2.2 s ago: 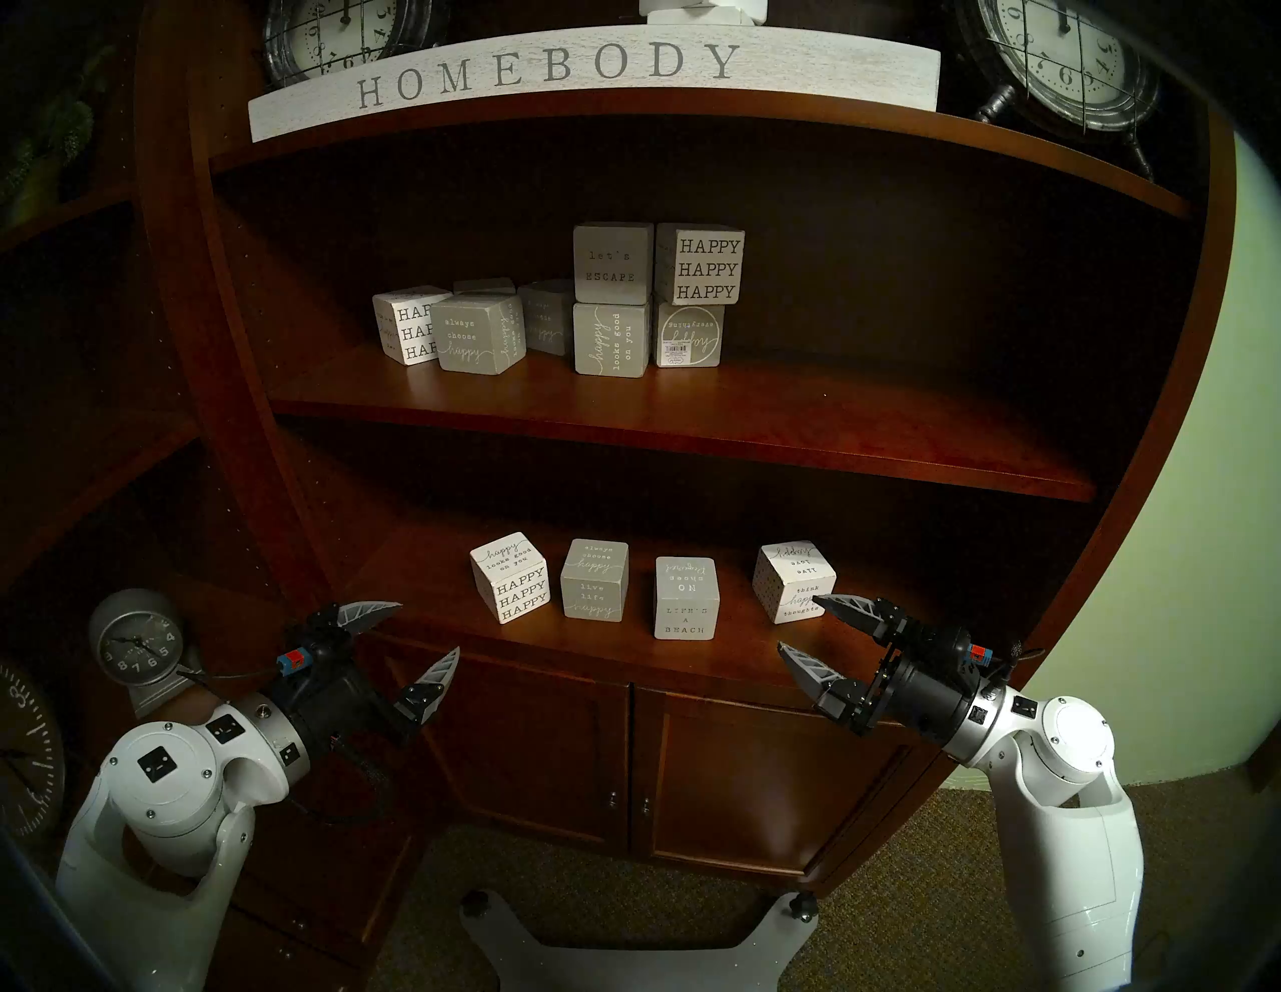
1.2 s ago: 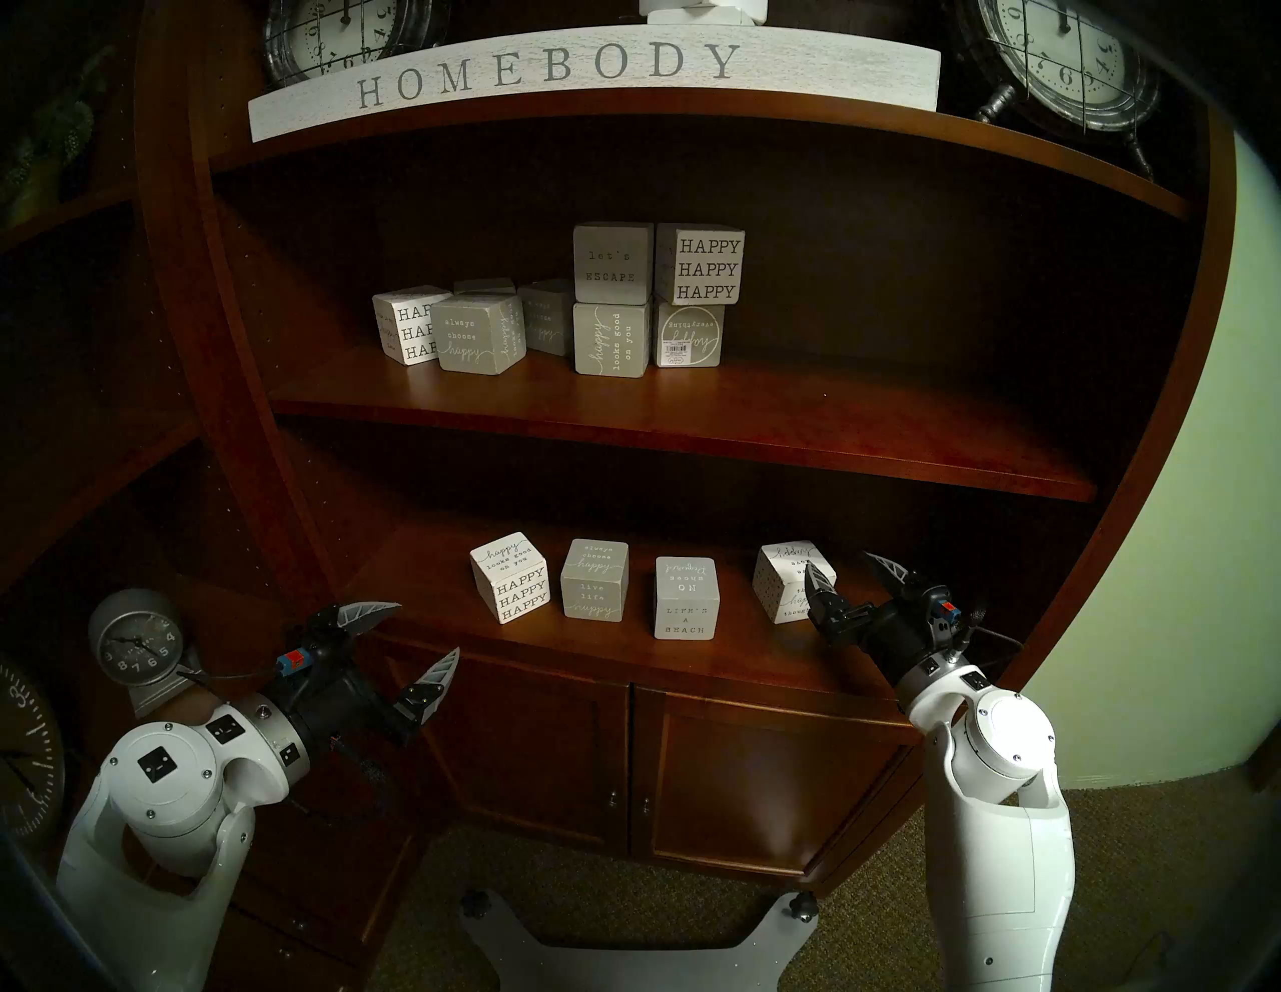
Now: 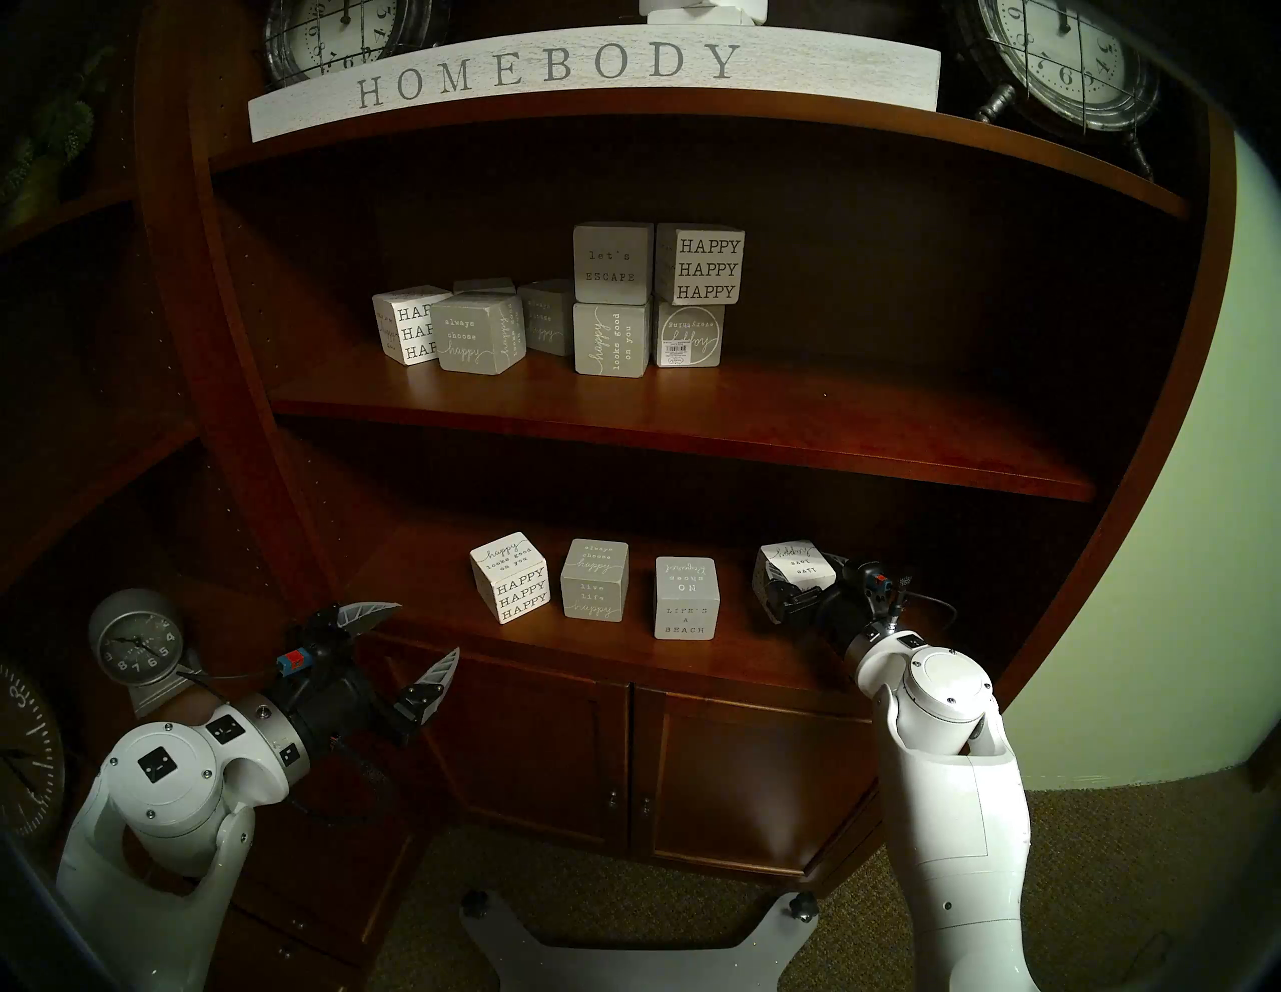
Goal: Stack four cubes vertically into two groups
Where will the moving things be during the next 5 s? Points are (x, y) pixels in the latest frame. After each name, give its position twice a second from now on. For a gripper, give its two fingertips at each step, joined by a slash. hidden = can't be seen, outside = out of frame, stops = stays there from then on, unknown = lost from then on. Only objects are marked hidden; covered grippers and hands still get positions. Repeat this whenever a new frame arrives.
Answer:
white patterned cube: (795, 582) (795, 582) (788, 569) (782, 556) (772, 539) (743, 529) (719, 531) (712, 543) (708, 553) stops
robot's right gripper: (817, 552)/(766, 560) (813, 560)/(763, 569) (808, 576)/(758, 586) (785, 566)/(752, 579) (780, 532)/(752, 552) (746, 525)/(724, 547) (722, 524)/(701, 547) (716, 539)/(694, 561) (713, 546)/(691, 568) (711, 552)/(687, 576) (717, 555)/(693, 579)

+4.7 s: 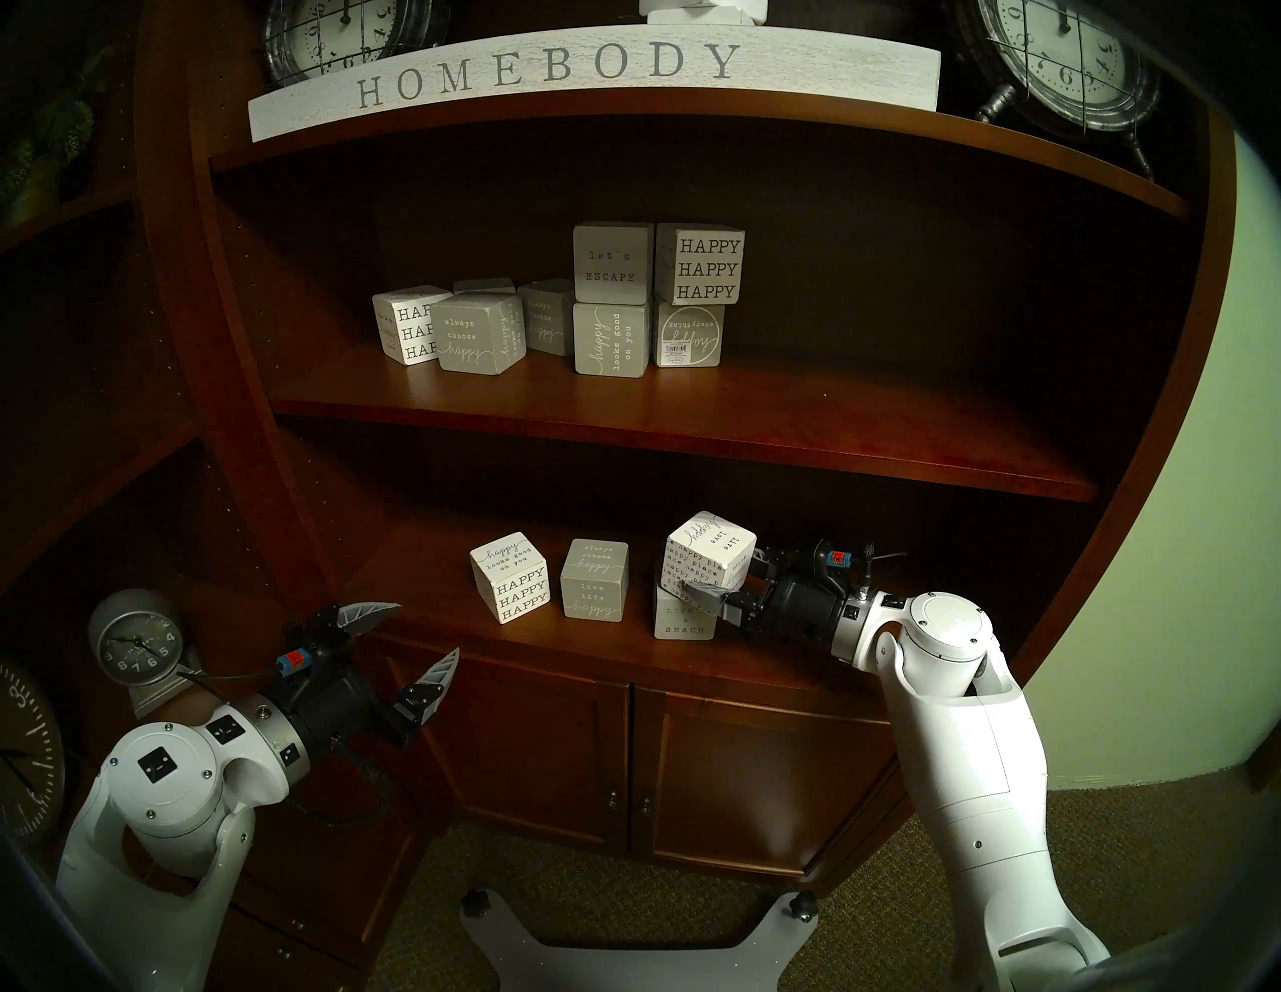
robot's right gripper: (712, 554)/(689, 578) (720, 555)/(696, 579) (727, 549)/(696, 581) (732, 545)/(701, 579) (732, 543)/(701, 579) (730, 539)/(698, 573) (729, 531)/(696, 565) (736, 525)/(704, 559) (732, 519)/(699, 553) (734, 509)/(701, 543) (740, 502)/(708, 541)

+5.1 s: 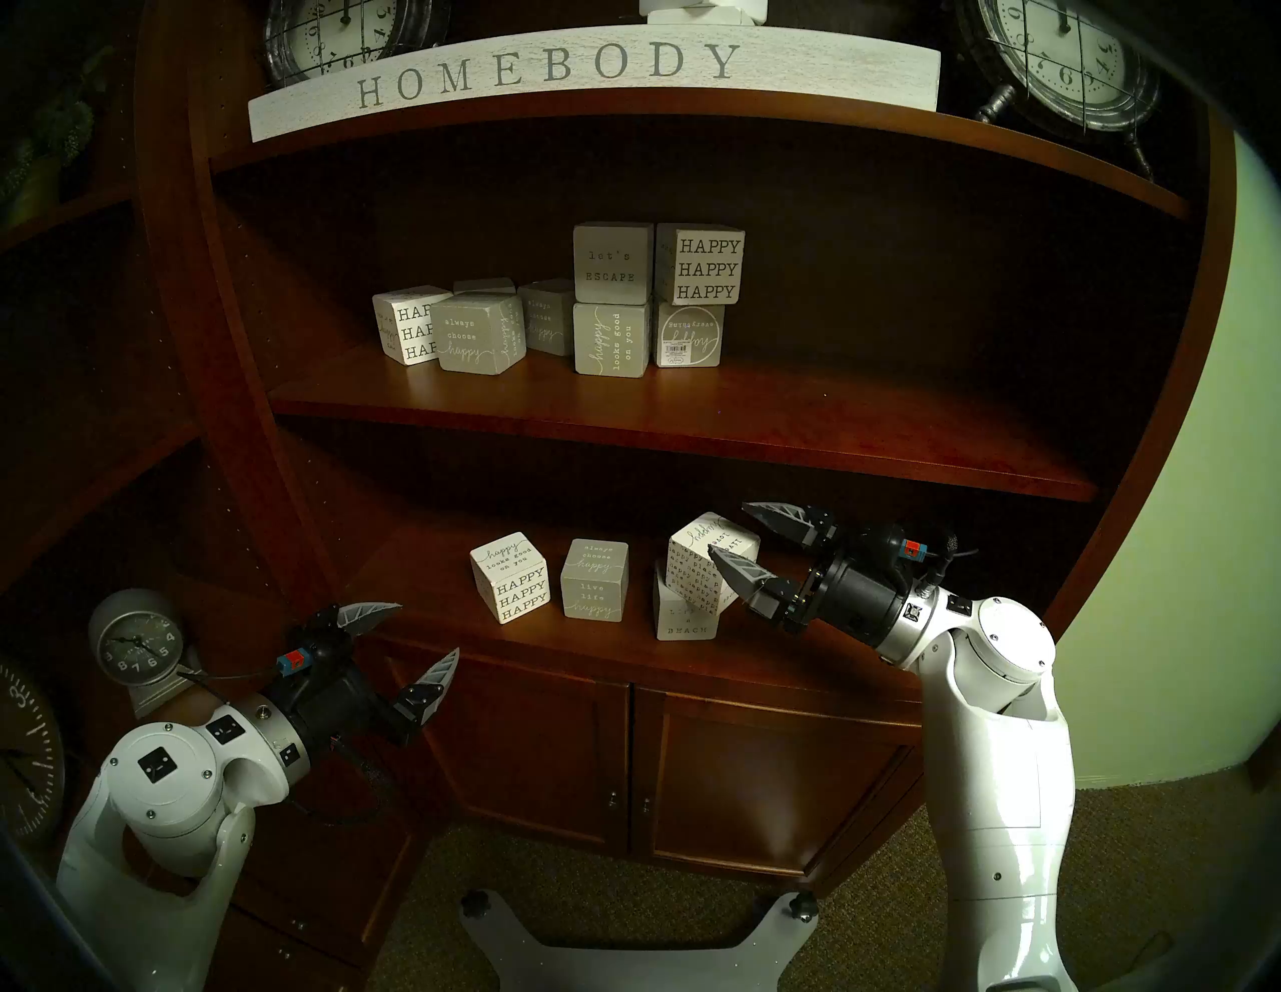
robot's left gripper: (403, 605)/(461, 646) (403, 605)/(461, 646) (403, 605)/(461, 646) (403, 605)/(461, 646) (403, 605)/(460, 646) (410, 590)/(464, 628) (436, 566)/(487, 603) (446, 547)/(492, 585) (456, 534)/(499, 573) stops
robot's right gripper: (742, 505)/(710, 547) (784, 547)/(755, 603) (821, 605)/(788, 657) (824, 624)/(776, 667) stops

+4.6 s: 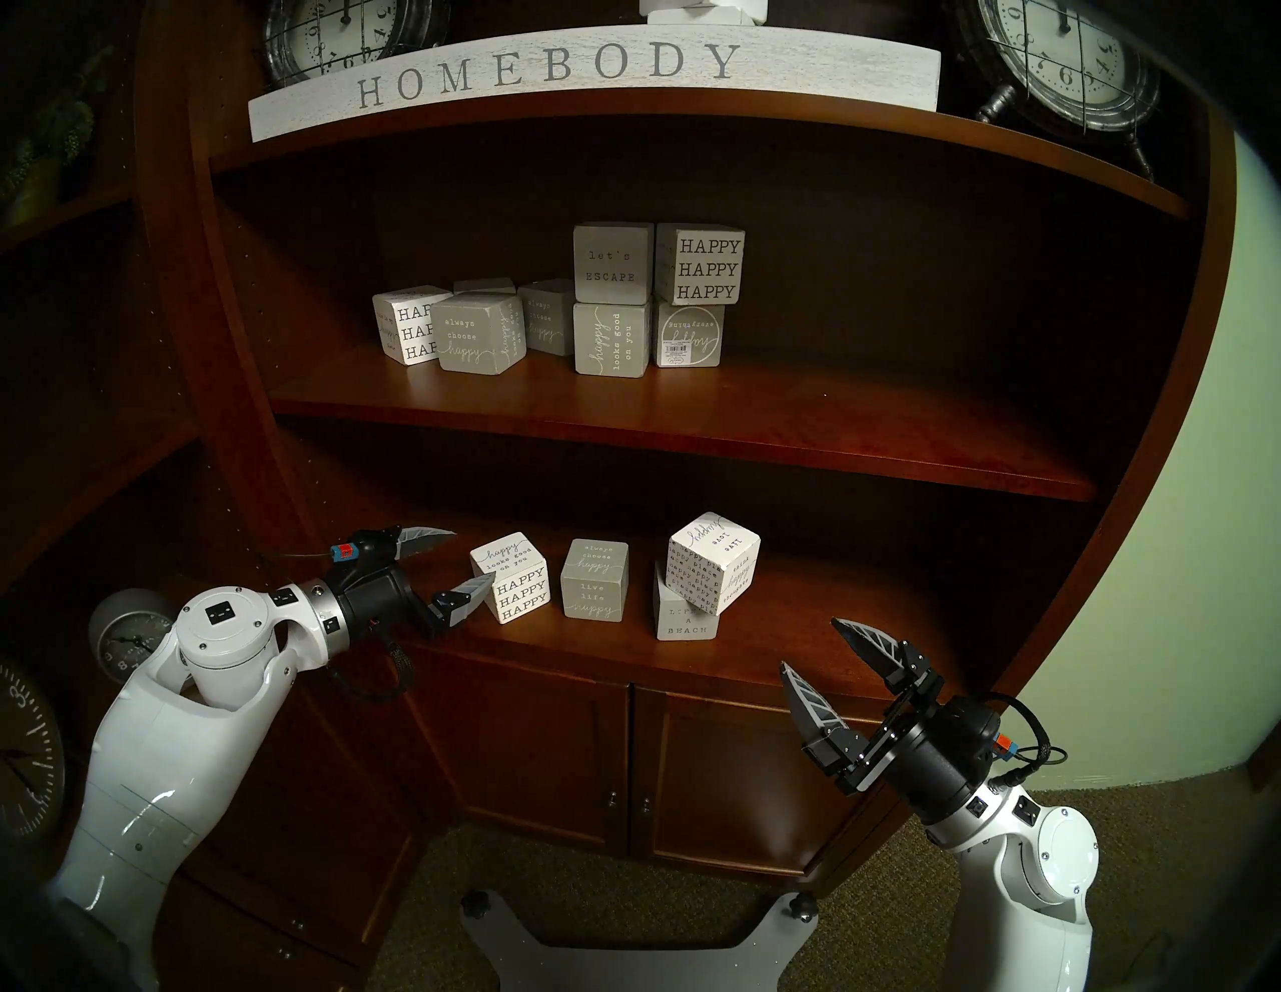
robot's left gripper: (456, 533)/(496, 570) (460, 539)/(496, 577) (472, 539)/(506, 575) (477, 533)/(510, 568) (481, 531)/(511, 565) (485, 529)/(515, 564) (488, 537)/(517, 570) (490, 539)/(519, 571) (493, 542)/(521, 574) stops

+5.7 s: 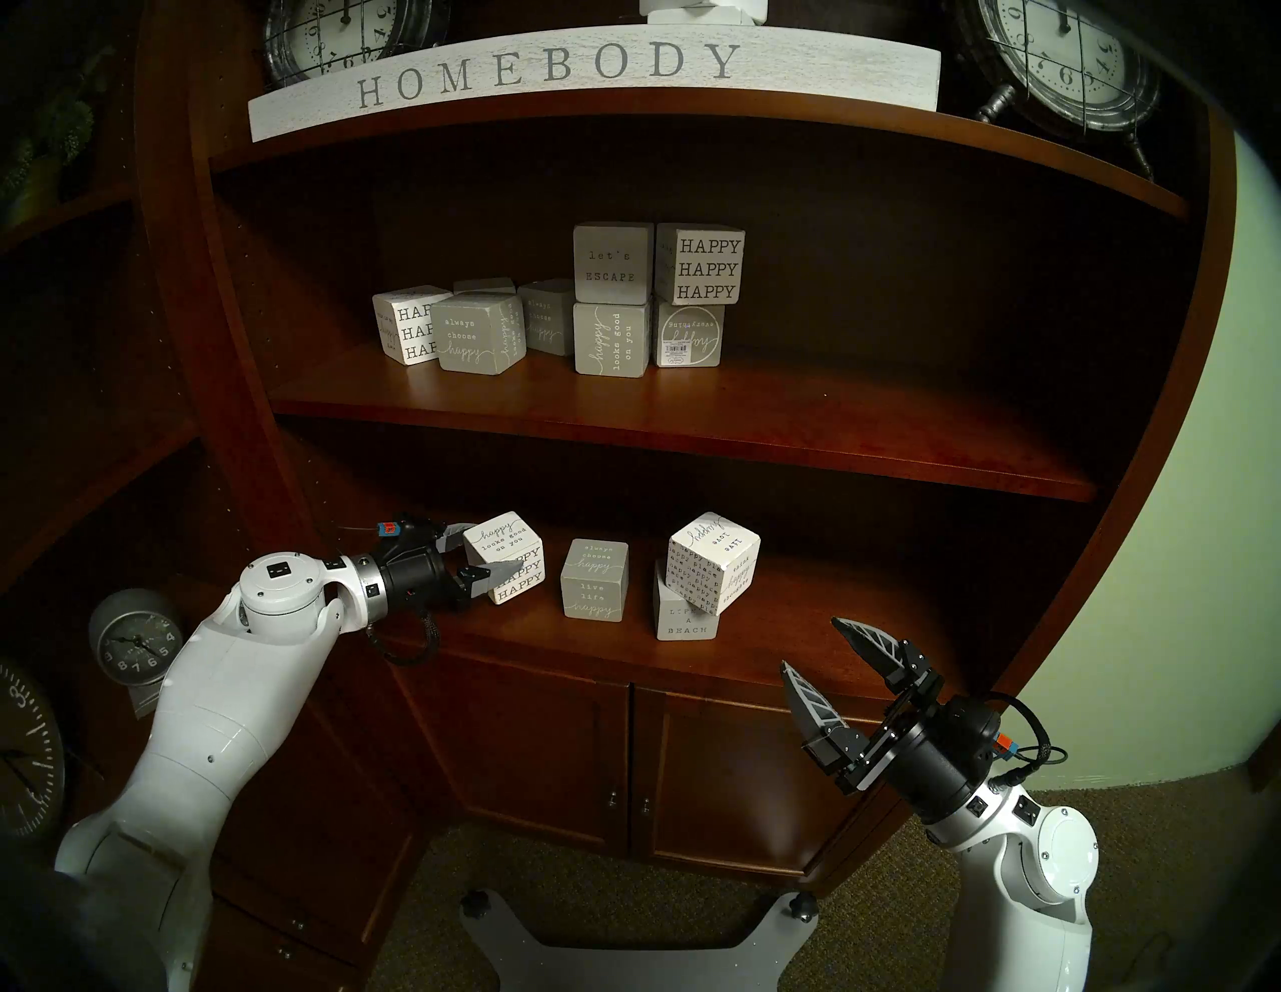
white HAPPY cube: (504, 556) (506, 540) (513, 530) (530, 525) (560, 532) (578, 532) (585, 535) (589, 539) stops
robot's left gripper: (494, 532)/(517, 556) (492, 513)/(520, 535) (498, 503)/(530, 523) (514, 498)/(547, 520) (546, 505)/(577, 529) (564, 502)/(594, 528) (577, 508)/(606, 534) (573, 513)/(601, 537) (579, 512)/(607, 536) stops

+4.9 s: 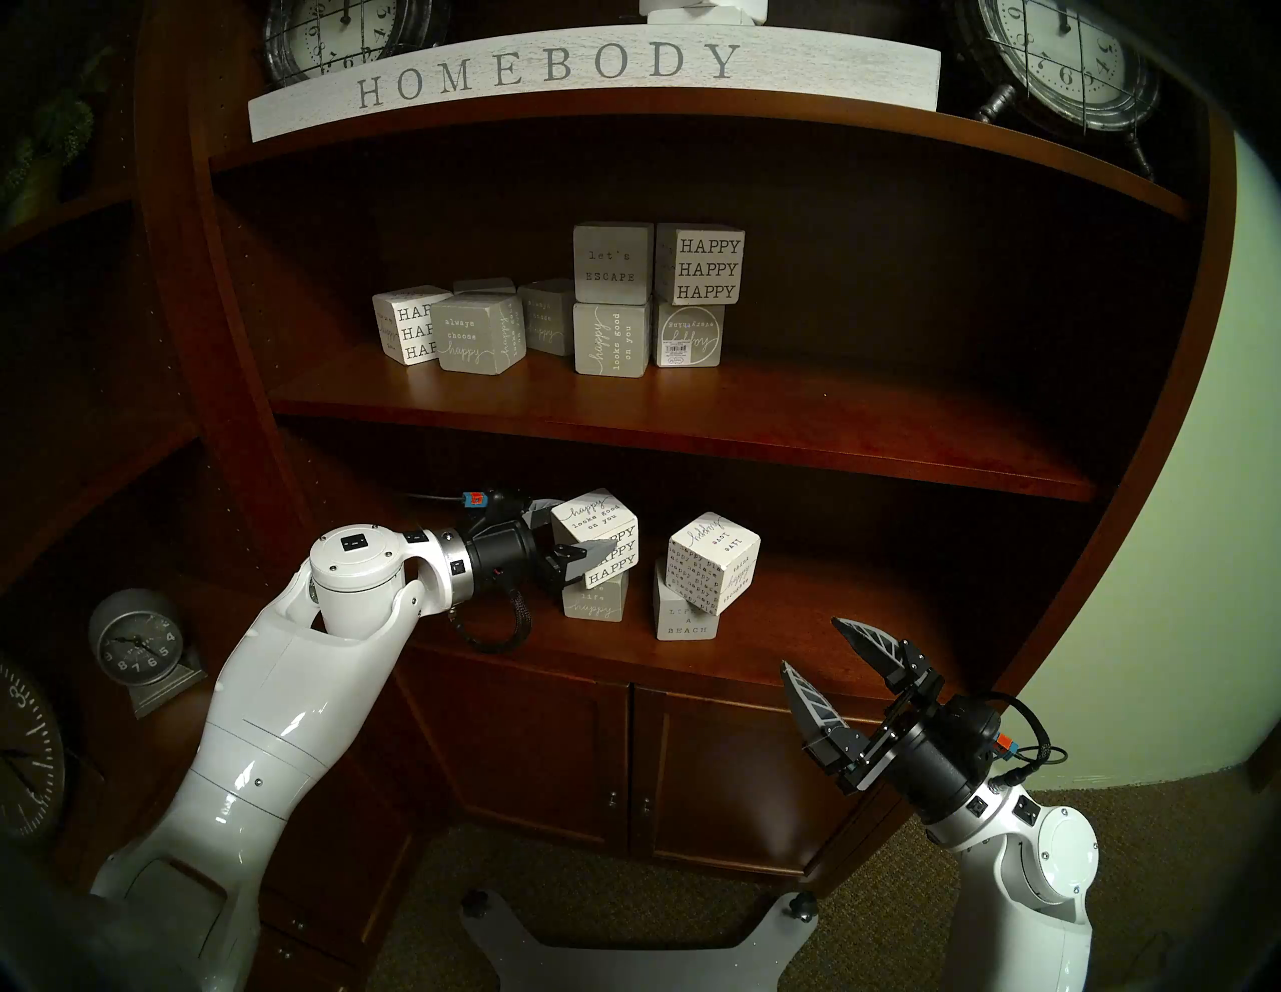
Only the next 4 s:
robot's left gripper: (583, 509)/(612, 535) (583, 507)/(615, 536) (582, 502)/(619, 534) (564, 496)/(603, 529) (534, 489)/(577, 522) (495, 522)/(539, 556) (458, 562)/(501, 601) (441, 586)/(486, 628) (439, 592)/(485, 634)
robot's right gripper: (830, 619)/(782, 663) (830, 619)/(782, 663) (830, 619)/(782, 663) (830, 619)/(782, 663) (830, 619)/(782, 663) (827, 621)/(780, 666) (784, 644)/(747, 708) stops

